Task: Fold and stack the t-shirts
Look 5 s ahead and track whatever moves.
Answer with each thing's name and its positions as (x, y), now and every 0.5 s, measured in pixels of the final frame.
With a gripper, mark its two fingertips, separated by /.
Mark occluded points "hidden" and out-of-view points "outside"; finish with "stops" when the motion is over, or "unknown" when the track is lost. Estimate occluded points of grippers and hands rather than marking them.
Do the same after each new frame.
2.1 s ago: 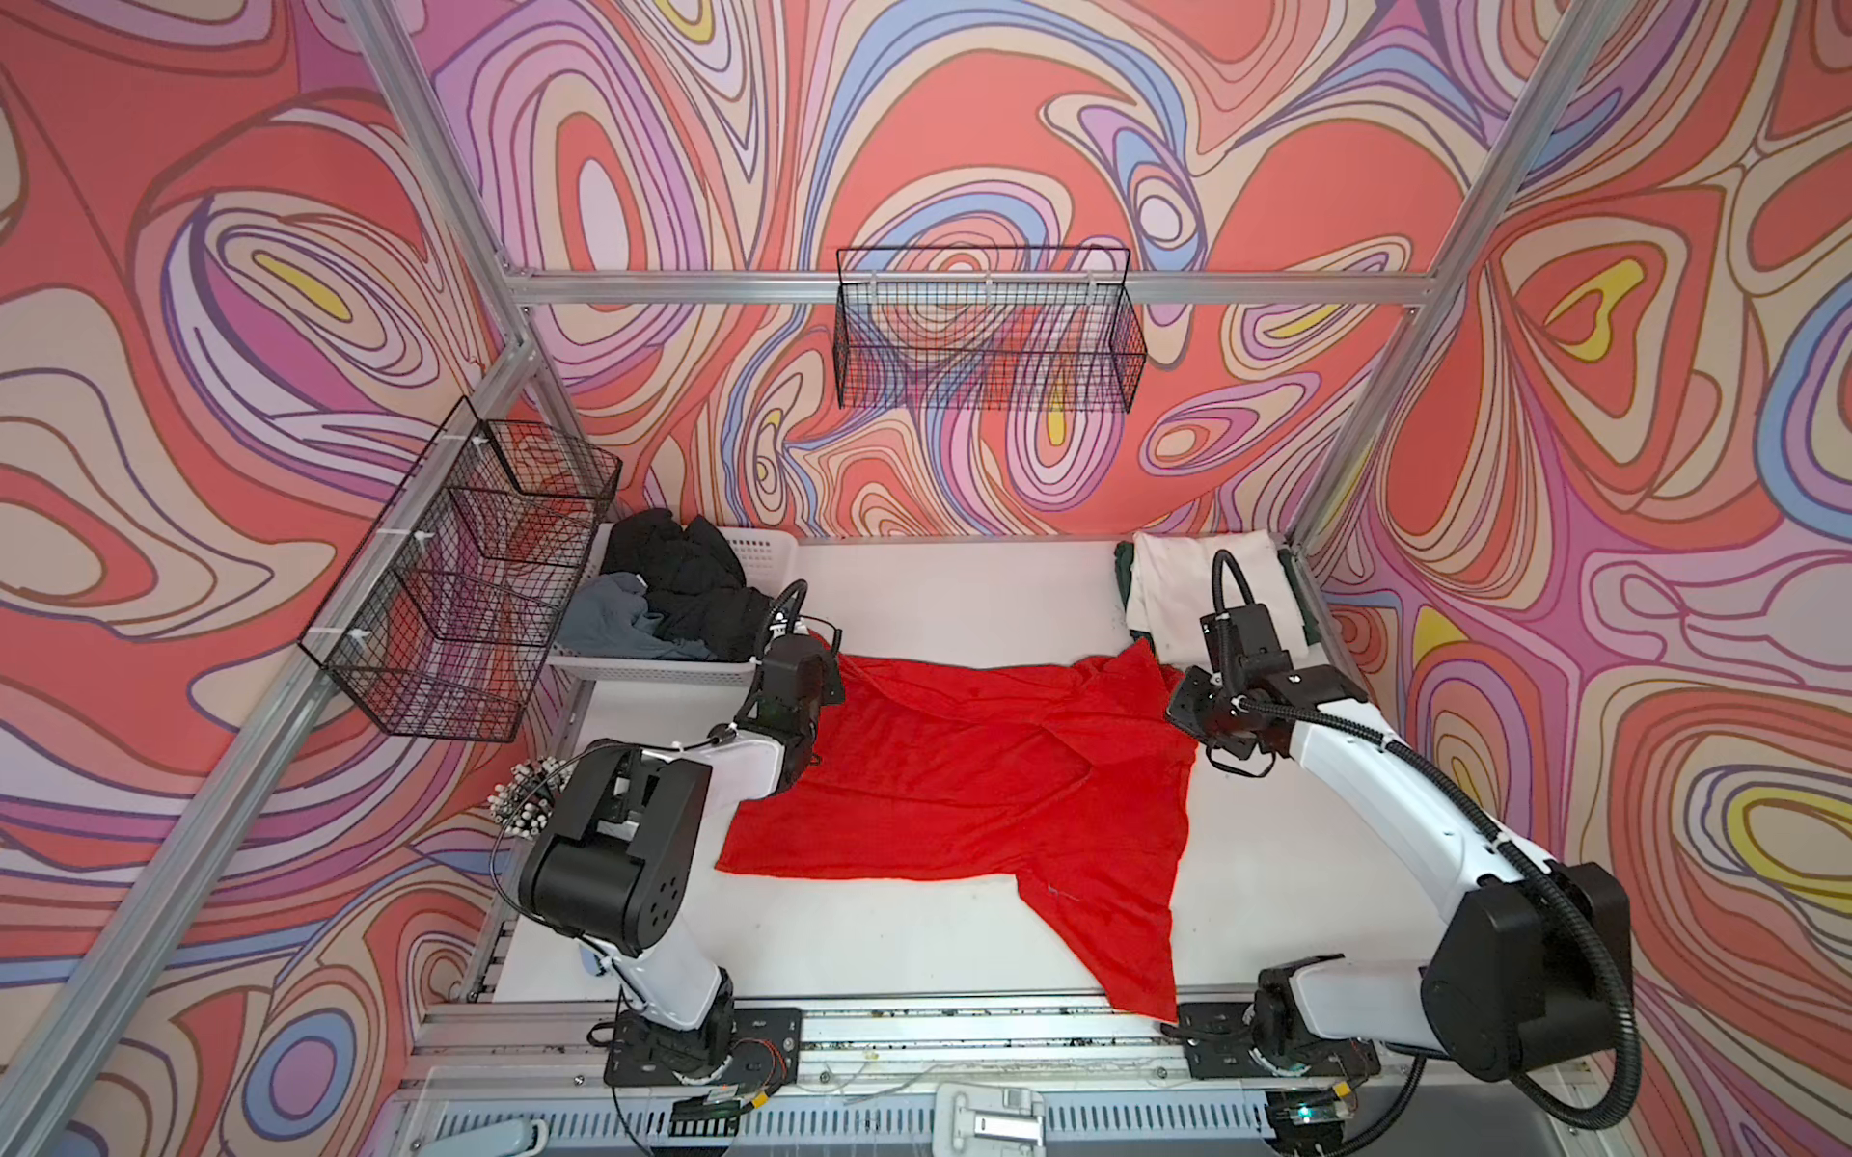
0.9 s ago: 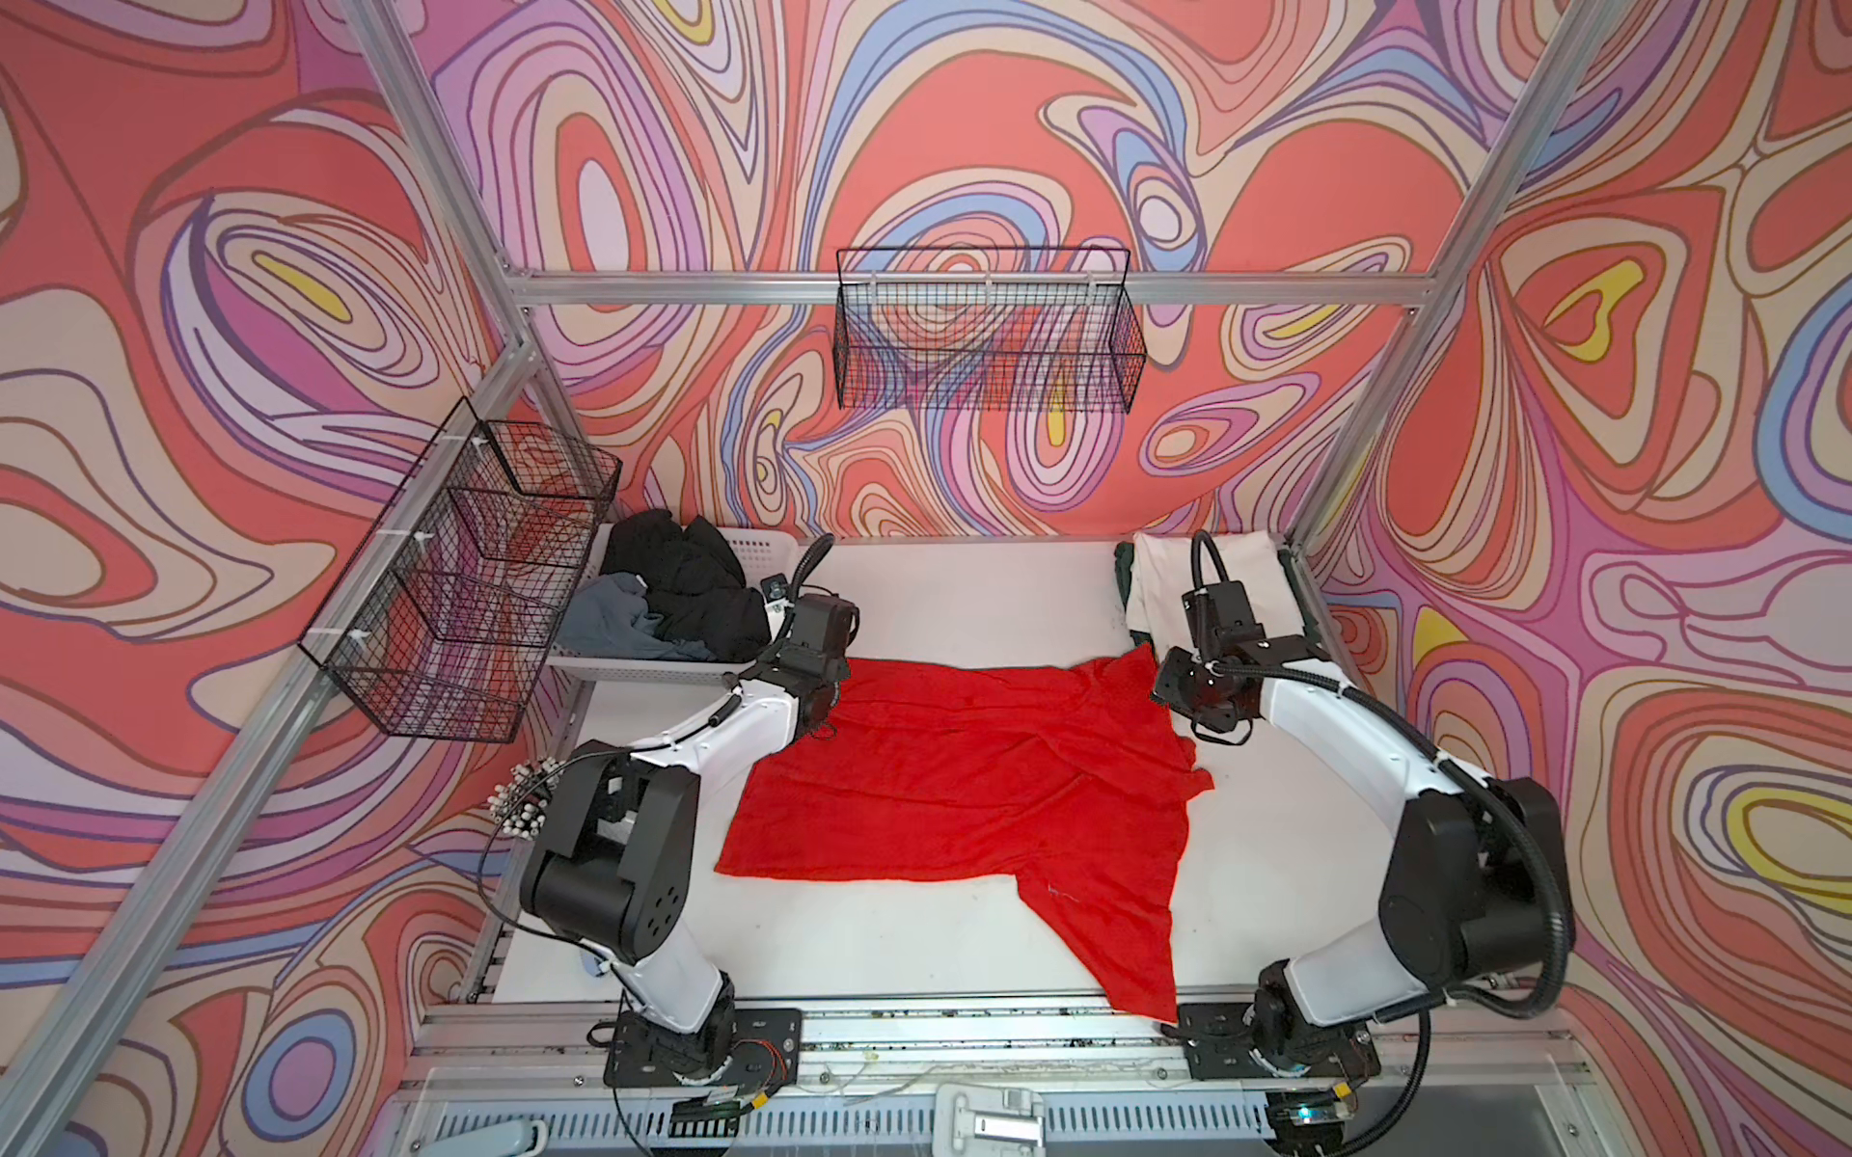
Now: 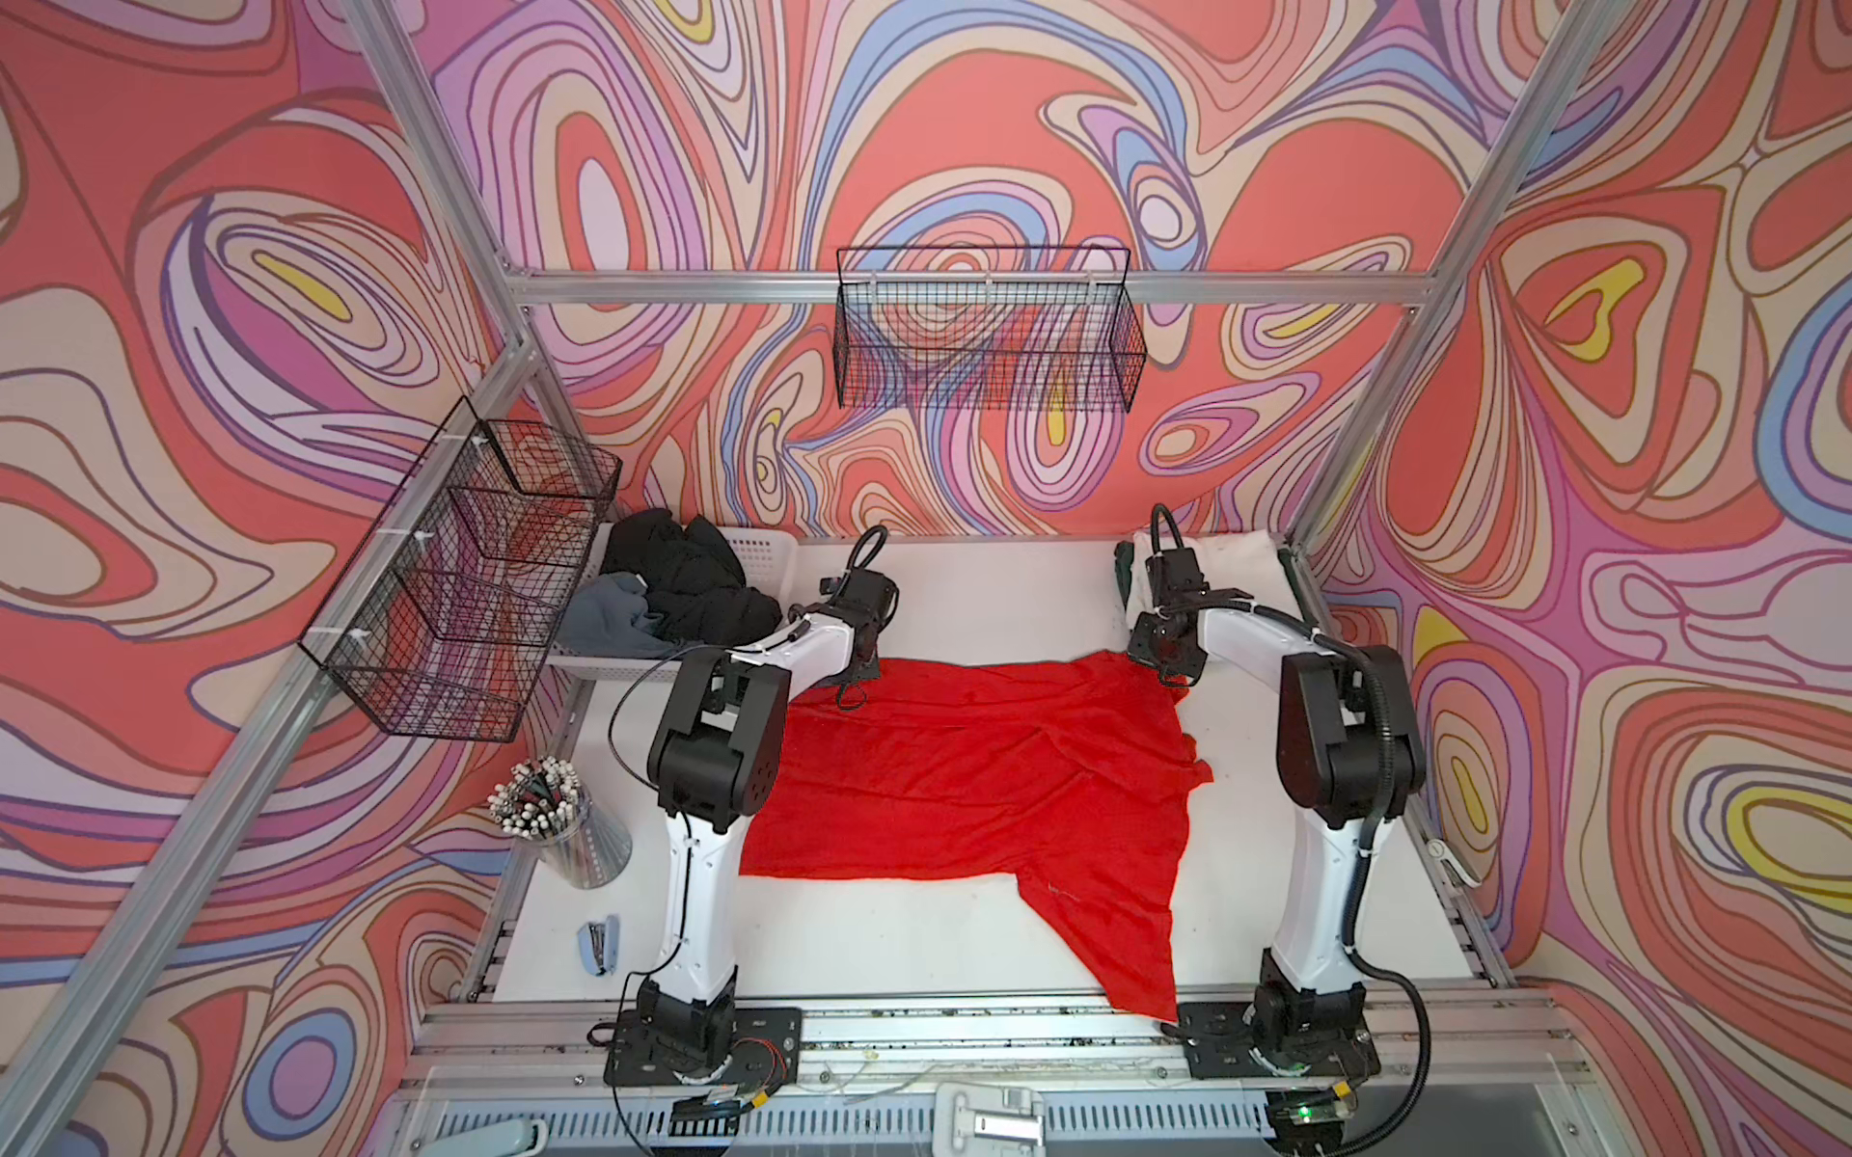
red t-shirt: (1004, 790) (1010, 784) (1010, 775) (1010, 775) (1010, 775) (1010, 775) (1010, 773) (1008, 767) (1004, 761) (998, 740) (998, 738)
left gripper: (851, 677)/(868, 677) (848, 674)/(857, 674) (835, 666)/(848, 665) (824, 700)/(859, 696) (806, 800)/(842, 791) (798, 858)/(830, 845) (803, 855)/(822, 847) (802, 854)/(814, 849) (796, 856)/(807, 853) (805, 856)/(813, 853) (816, 836)/(825, 833)
right gripper: (1152, 665)/(1169, 674) (1164, 652)/(1173, 658) (1151, 631)/(1163, 640) (1147, 643)/(1169, 667) (1177, 749)/(1196, 777) (1174, 819)/(1194, 841) (1173, 864)/(1185, 877) (1167, 853)/(1173, 859) (1163, 810)/(1169, 816) (1178, 752)/(1184, 758) (1172, 761)/(1178, 767)

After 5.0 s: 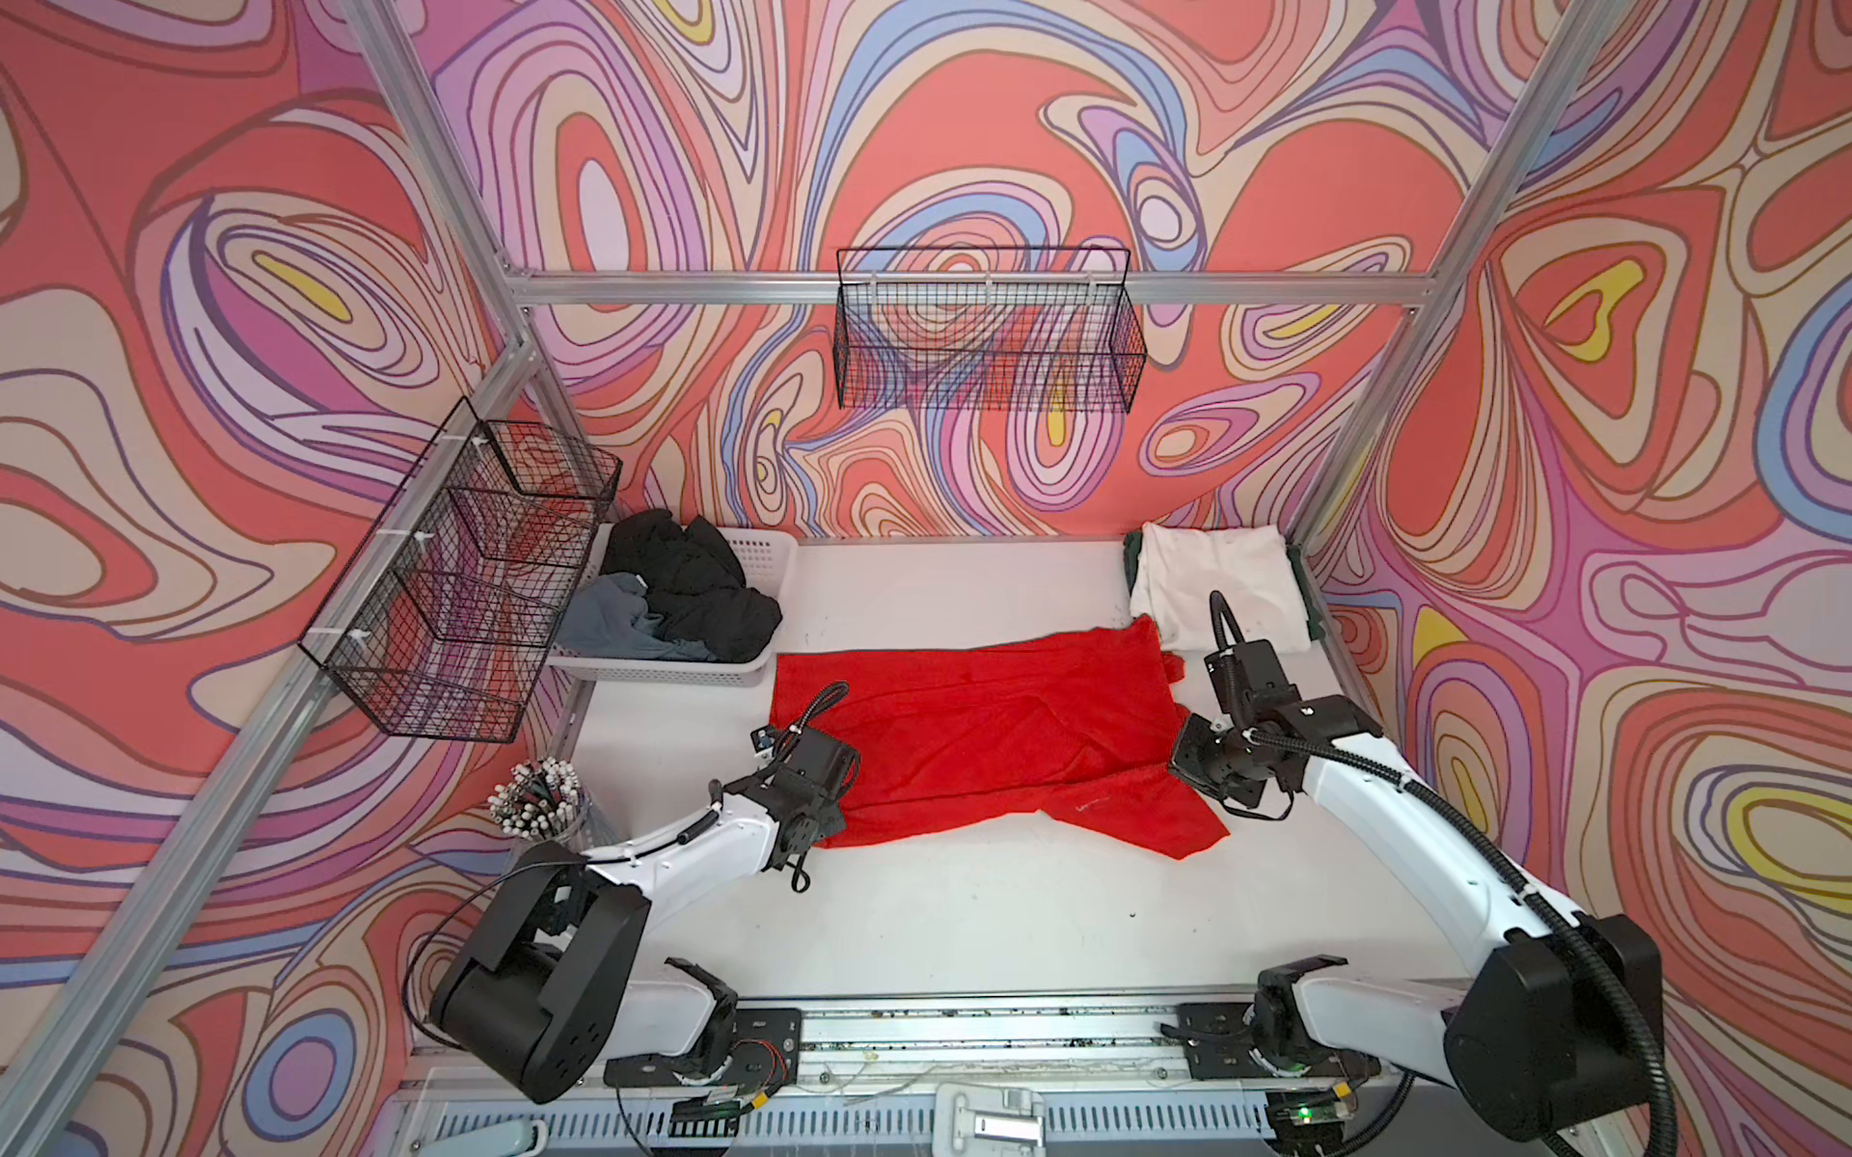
left gripper: (816, 836)/(825, 833) (805, 829)/(814, 826) (800, 810)/(808, 807) (802, 775)/(810, 772) (799, 764)/(810, 761) (790, 732)/(828, 717) (812, 722)/(849, 708) stops
right gripper: (1172, 761)/(1178, 767) (1163, 730)/(1169, 736) (1157, 703)/(1163, 709) (1157, 683)/(1163, 688) (1149, 680)/(1157, 688) (1155, 657)/(1178, 683) (1133, 767)/(1156, 789) (1121, 799)/(1139, 814) (1127, 774)/(1136, 783) (1119, 753)/(1128, 762) (1102, 726)/(1111, 735)

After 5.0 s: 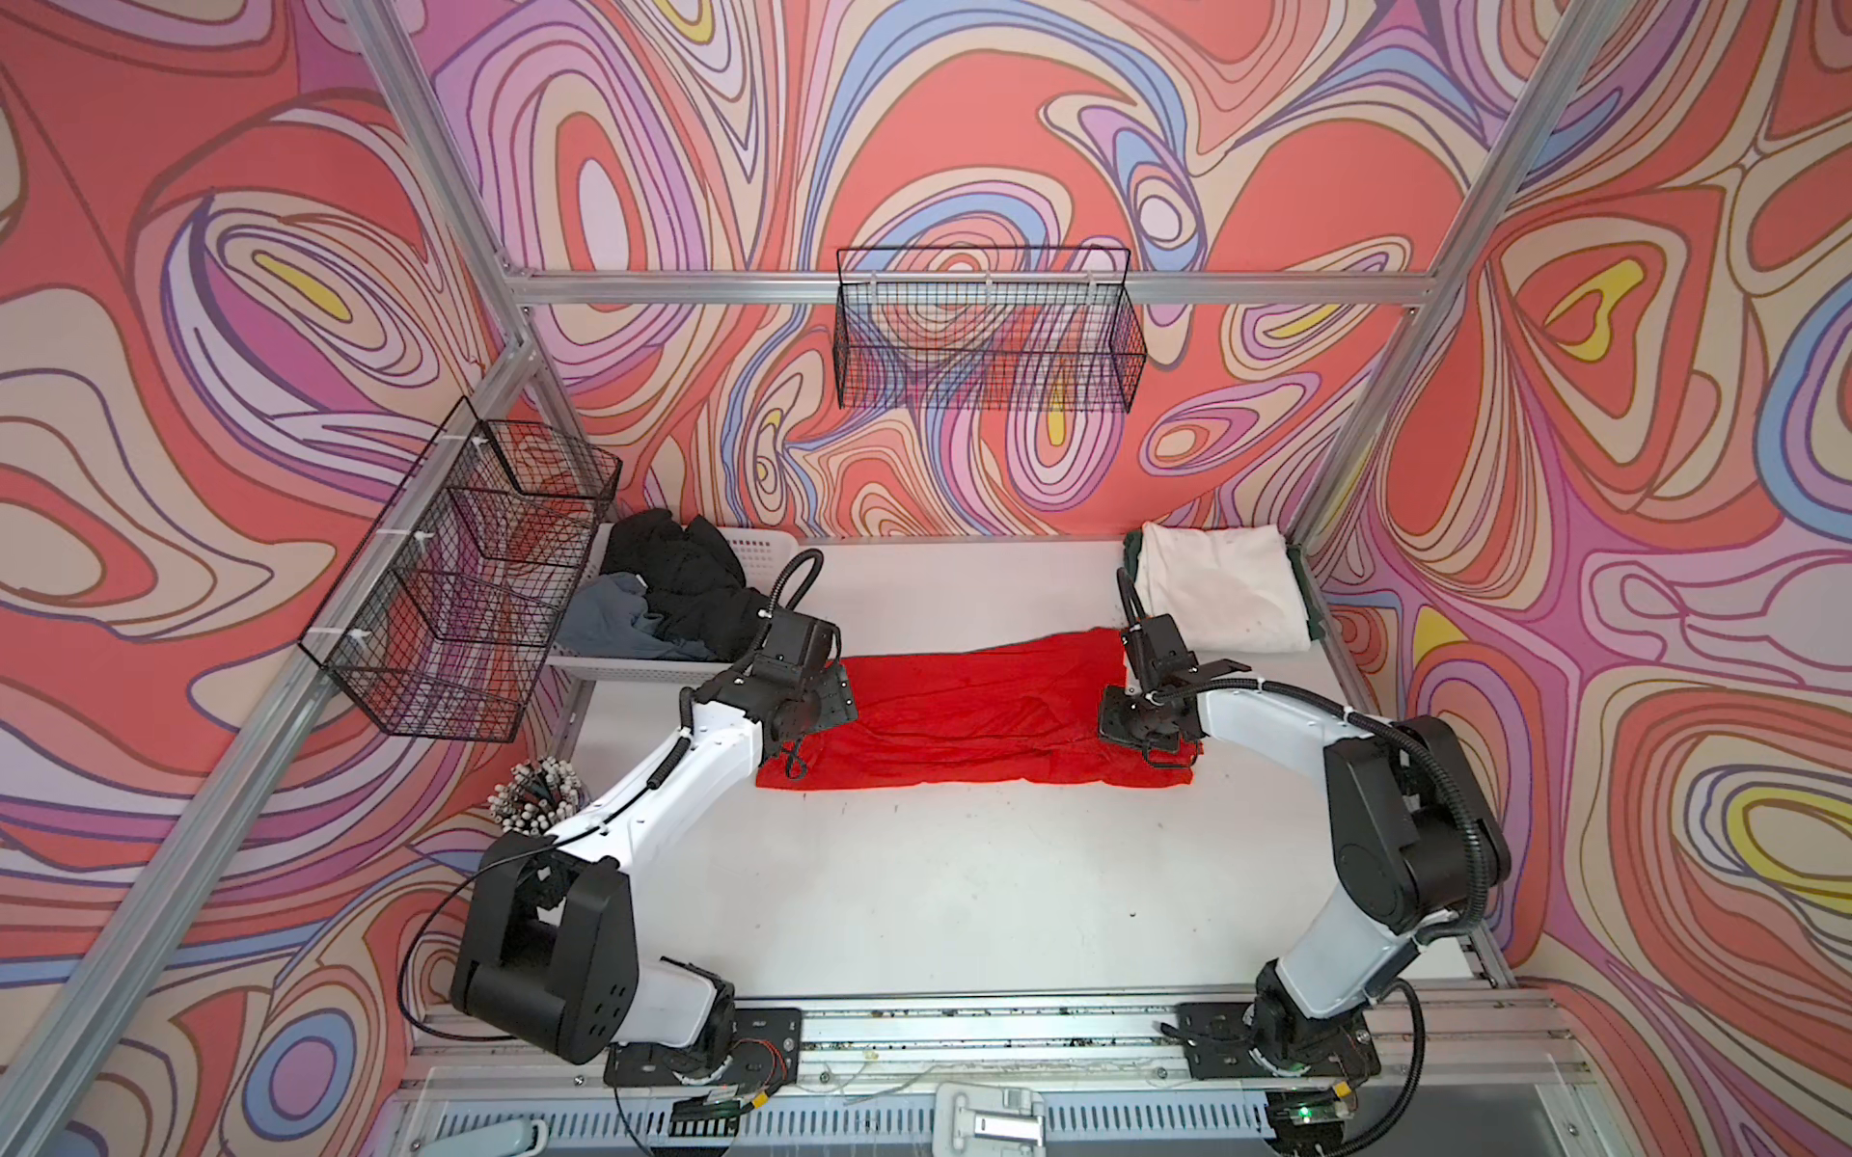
left gripper: (816, 729)/(854, 717) (813, 738)/(851, 729) (807, 775)/(848, 769) (805, 767)/(845, 758) (805, 767)/(845, 758) (805, 767)/(845, 758) (803, 767)/(843, 758) (798, 765)/(838, 756) (794, 759)/(834, 750) (788, 752)/(829, 743) (780, 732)/(820, 721)
right gripper: (1102, 726)/(1111, 735) (1114, 688)/(1134, 706) (1131, 787)/(1152, 807) (1115, 780)/(1133, 796) (1120, 765)/(1129, 774) (1122, 759)/(1131, 767) (1121, 749)/(1130, 758) (1114, 720)/(1123, 728) (1099, 679)/(1108, 686) (1083, 652)/(1094, 658) (1073, 657)/(1098, 666)

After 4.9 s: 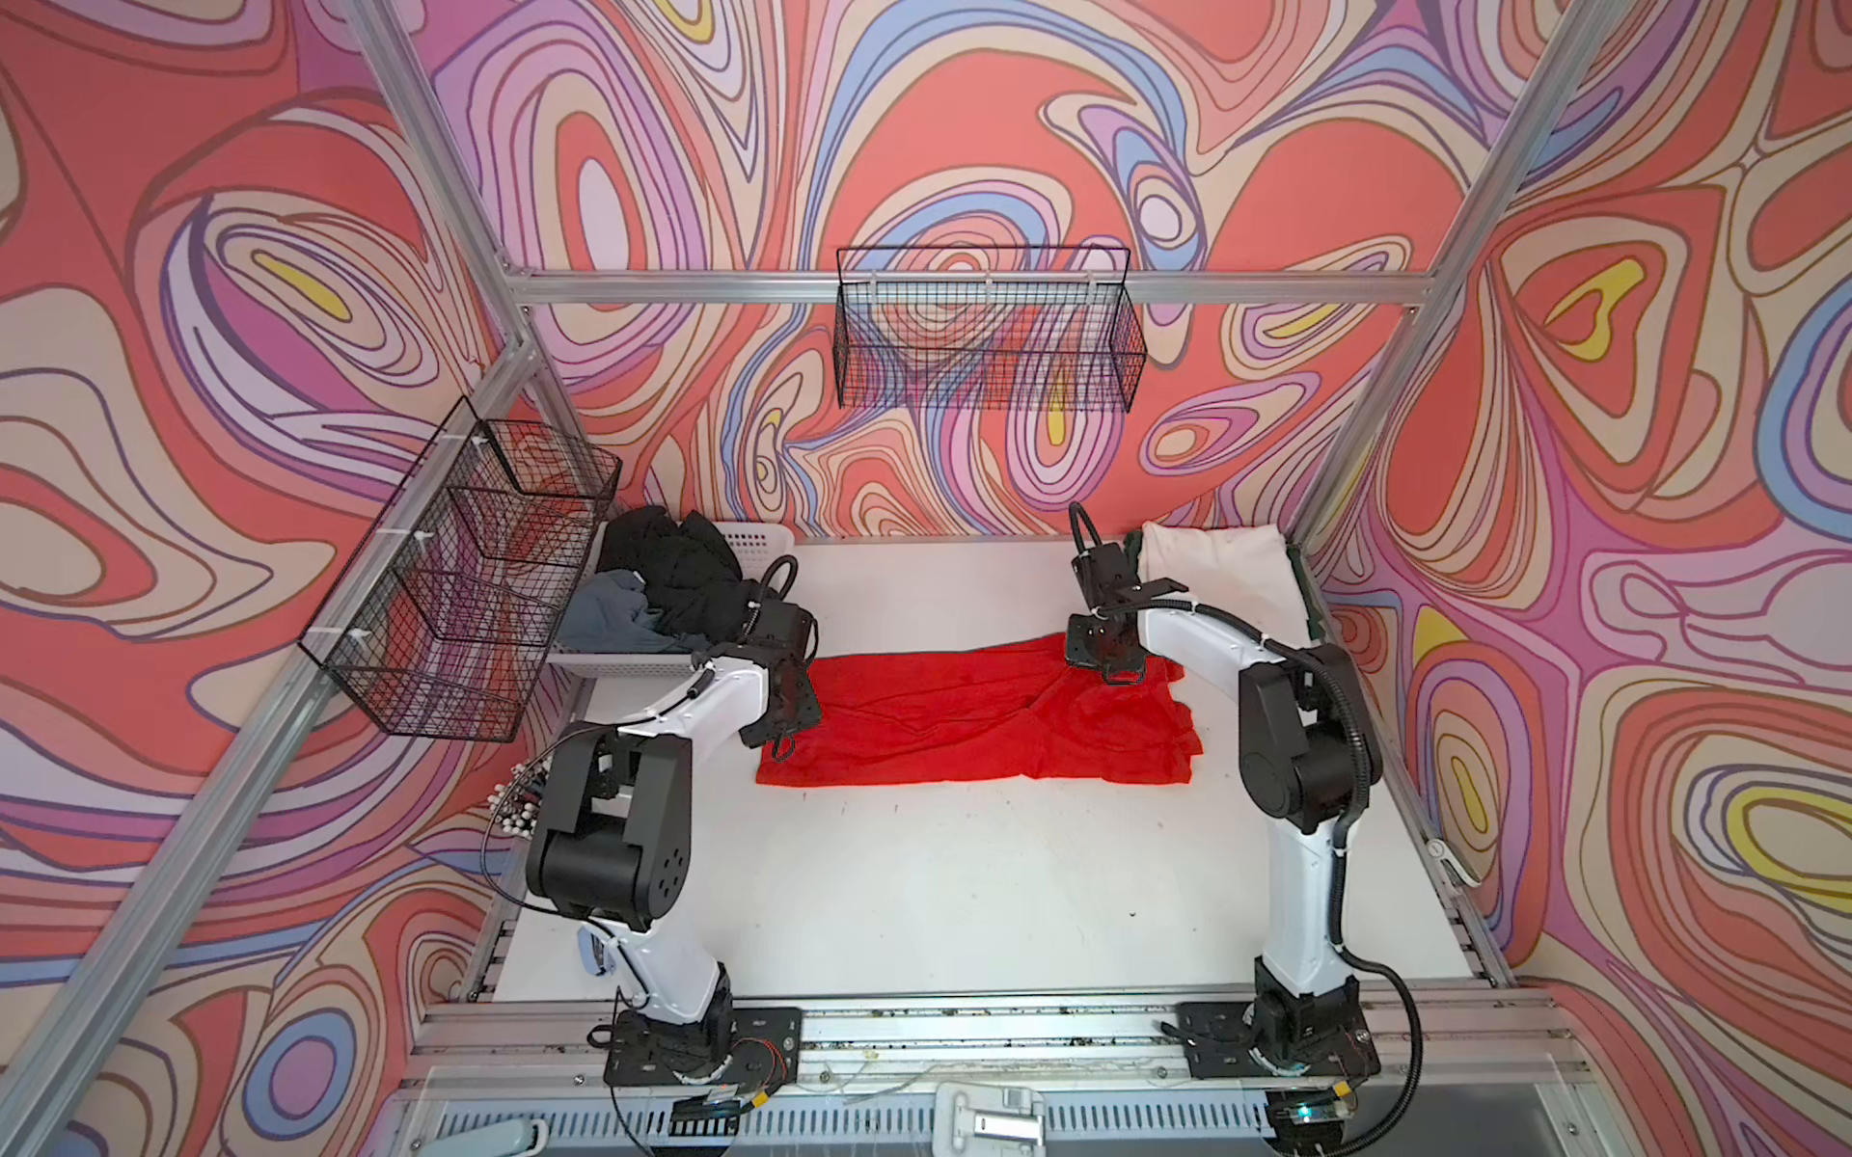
red t-shirt: (990, 714) (990, 714) (988, 713) (959, 716) (939, 734) (952, 755) (951, 751) (946, 745) (946, 739) (961, 729) (980, 714)
left gripper: (778, 735)/(819, 723) (786, 723)/(826, 711) (814, 718)/(844, 712) (838, 743)/(857, 741) (860, 814)/(875, 811) (860, 853)/(888, 850) (869, 824)/(901, 822) (879, 843)/(896, 843) (916, 847)/(934, 847) (955, 842)/(972, 845) (972, 837)/(1001, 842)
right gripper: (1071, 657)/(1094, 665) (1083, 659)/(1113, 670) (1094, 678)/(1117, 686) (1057, 661)/(1071, 665) (1000, 627)/(1012, 632) (1022, 628)/(1045, 639) (1070, 657)/(1086, 668) (1042, 618)/(1051, 624) (1037, 590)/(1048, 601) (1117, 587)/(1137, 610) (1148, 676)/(1169, 702)

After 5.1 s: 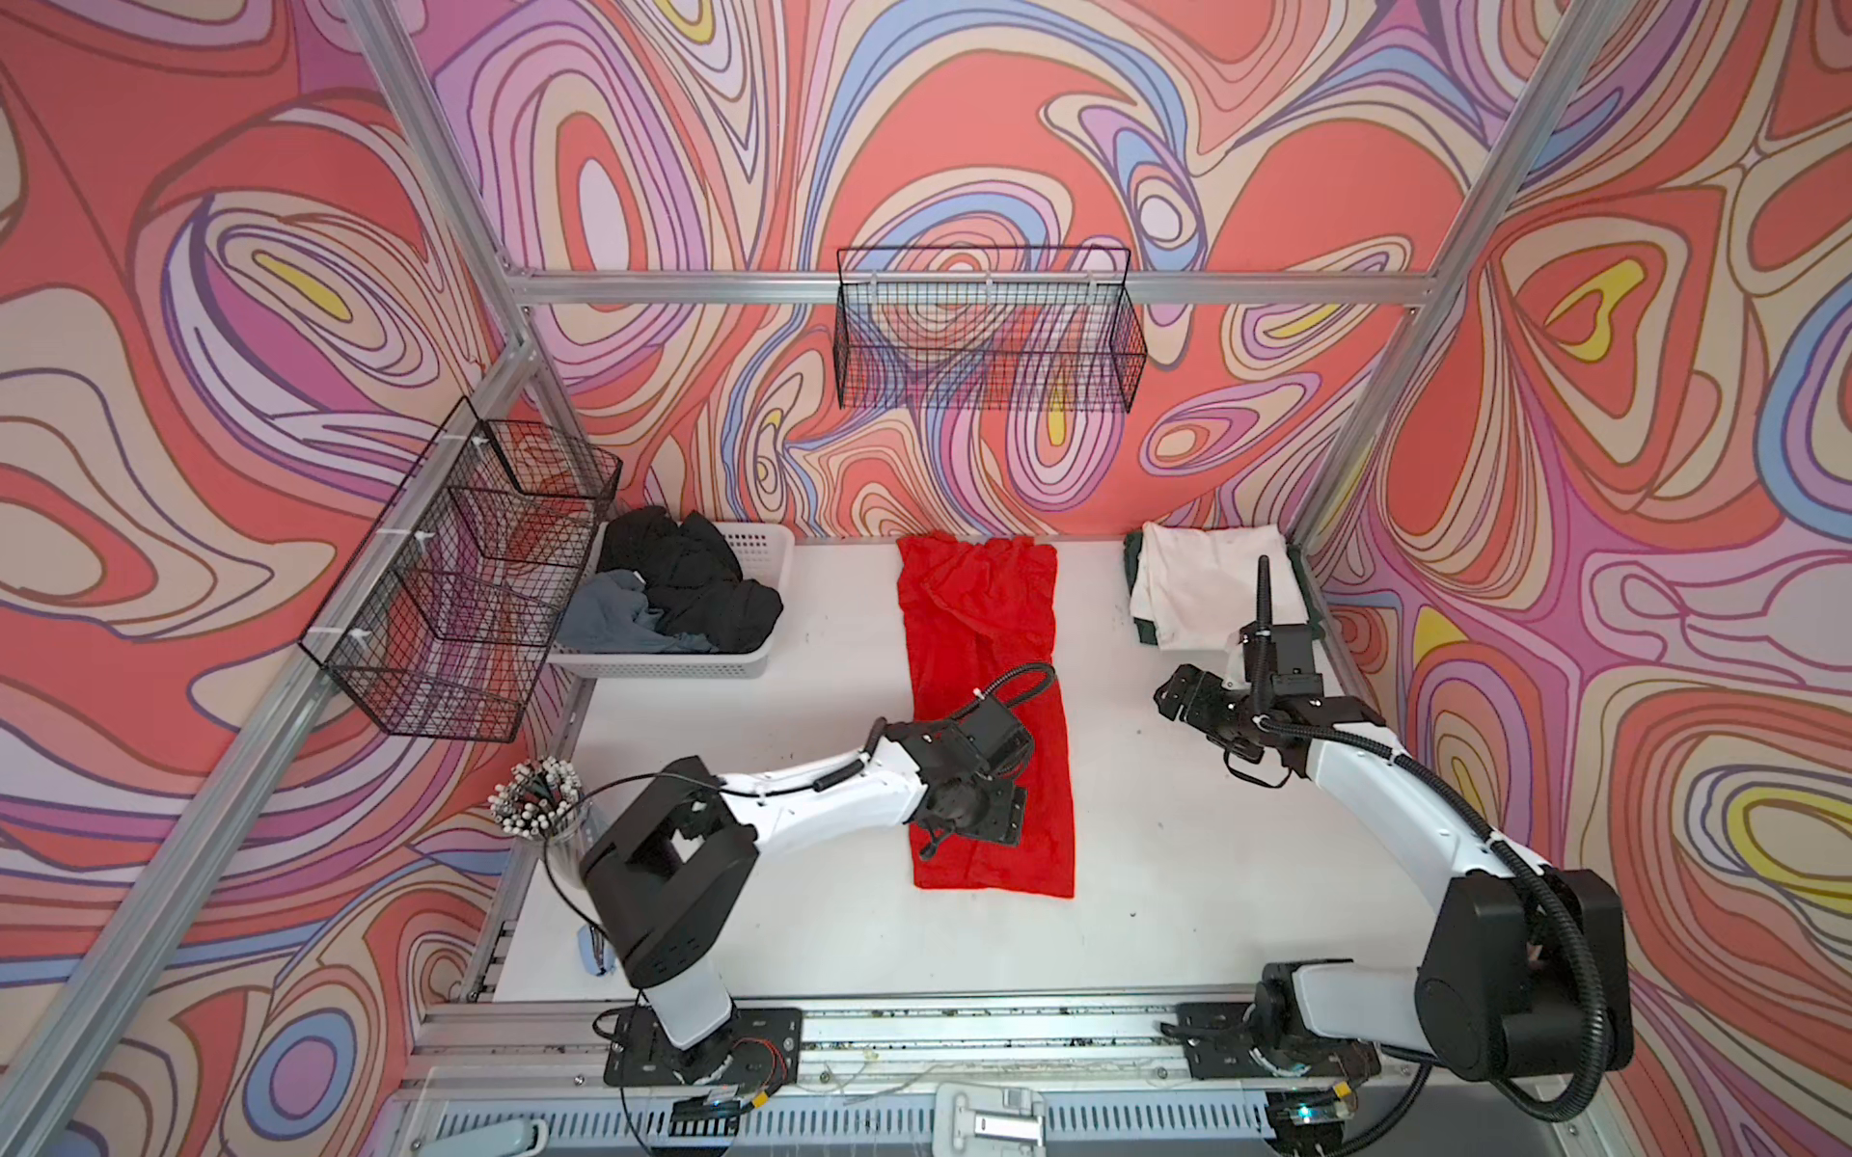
red t-shirt: (984, 712) (984, 712) (984, 712) (984, 712) (986, 720) (981, 727) (972, 680) (972, 659) stops
left gripper: (975, 836)/(1007, 842) (903, 897)/(932, 888) (920, 897)/(940, 879) (939, 884)/(951, 875) (955, 898)/(964, 893) (954, 902)/(963, 897) (917, 772)/(925, 766) (916, 661)/(924, 655) (919, 645)/(929, 639) (912, 645)/(929, 636) (903, 645)/(926, 628)
right gripper: (1155, 694)/(1175, 720) (1088, 827)/(1111, 850) (1056, 862)/(1077, 885) (1065, 868)/(1074, 879) (1075, 871)/(1080, 876) (1082, 850)/(1087, 856) (1054, 740)/(1060, 746) (1046, 638)/(1052, 643) (1041, 642)/(1048, 649) (1036, 642)/(1050, 654) (1053, 648)/(1074, 671)

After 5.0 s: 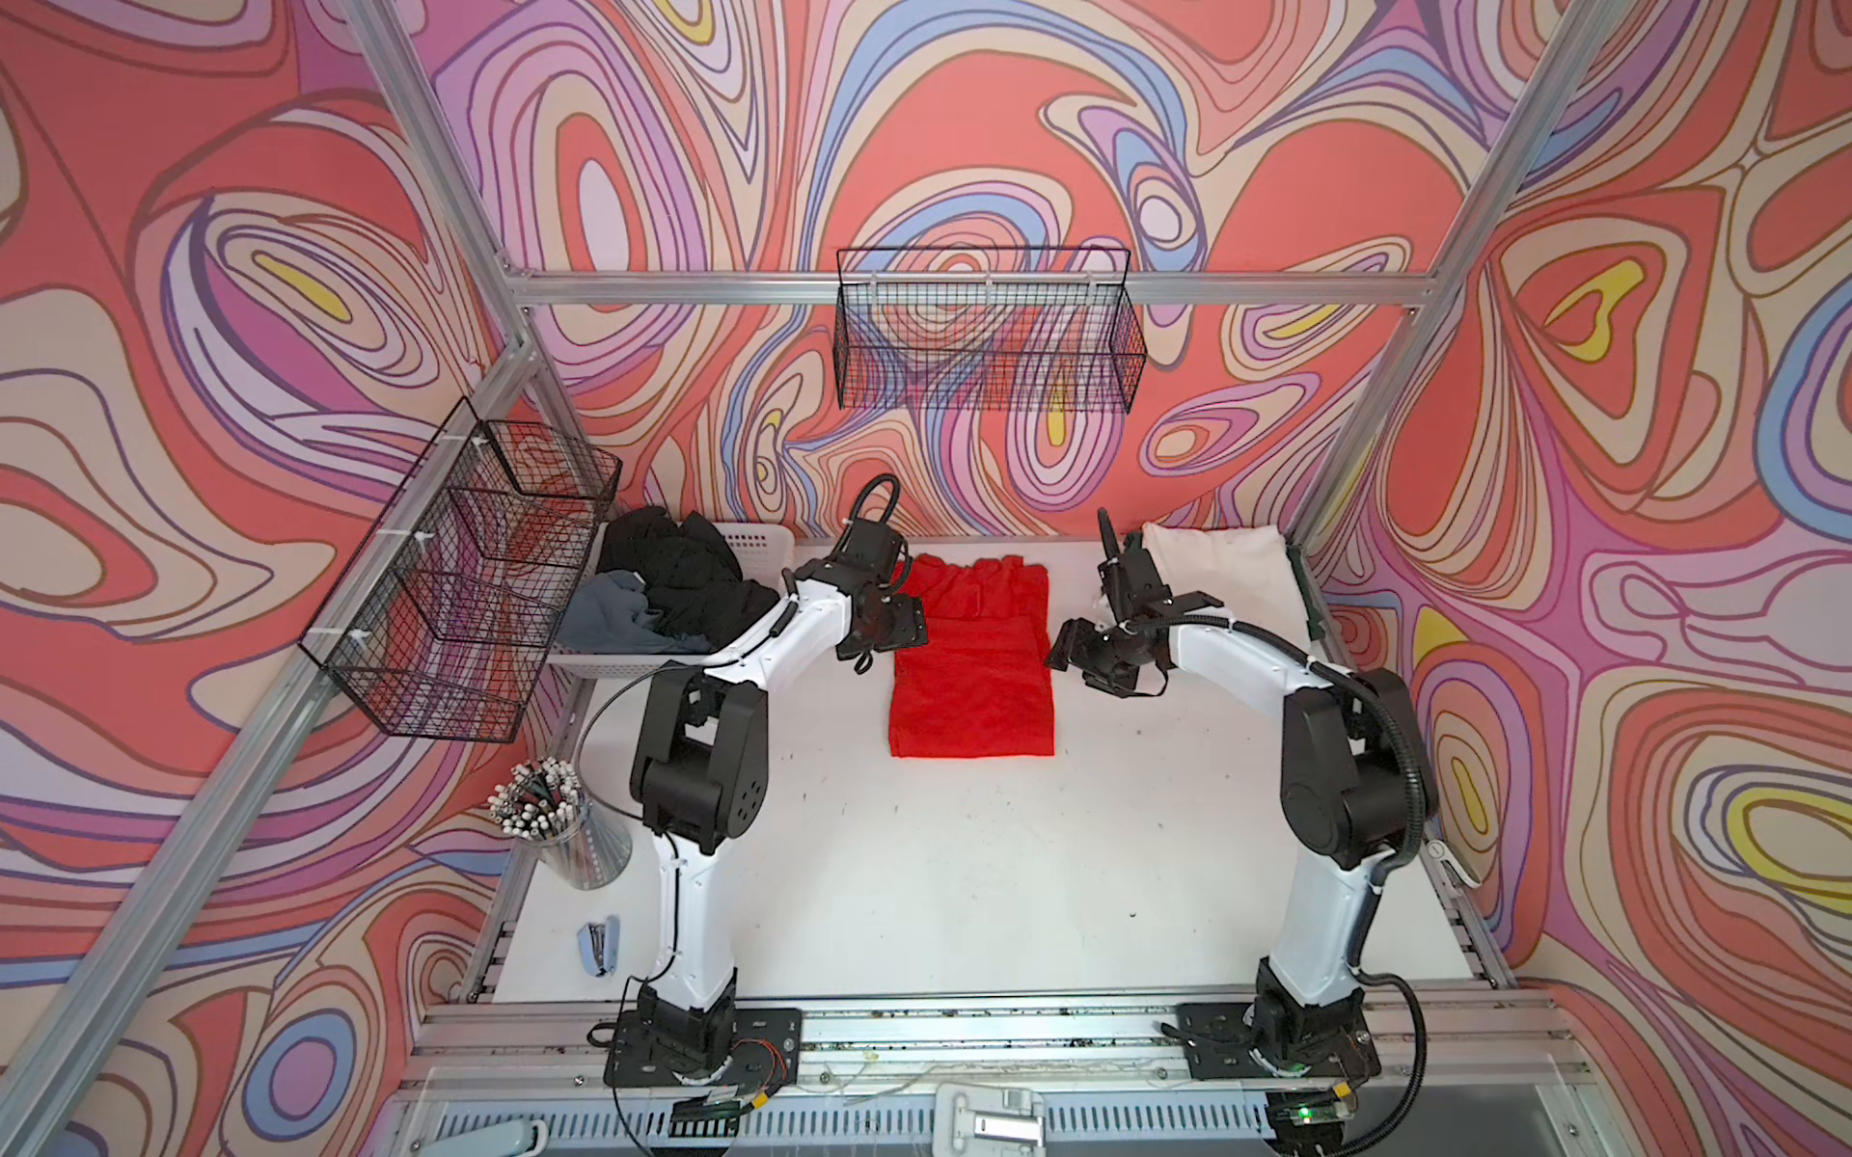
red t-shirt: (969, 657) (969, 657) (969, 657) (972, 657) (979, 696) (990, 738) stops
left gripper: (903, 645)/(926, 628) (880, 735)/(903, 712) (888, 752)/(912, 732) (900, 743)/(909, 738) (902, 781)/(911, 775) (903, 821)/(912, 816) (912, 798)/(921, 792) (926, 752)/(935, 746) (926, 717)/(935, 712) (932, 697)/(940, 691) (929, 677)/(937, 671)
right gripper: (1053, 648)/(1074, 671) (1039, 720)/(1062, 746) (1033, 732)/(1056, 752) (1047, 735)/(1053, 740) (1058, 757)/(1064, 763) (1062, 782)/(1068, 787) (1076, 784)/(1082, 790) (1079, 761)/(1085, 767) (1079, 726)/(1085, 732) (1071, 697)/(1077, 703) (1059, 683)/(1065, 688)

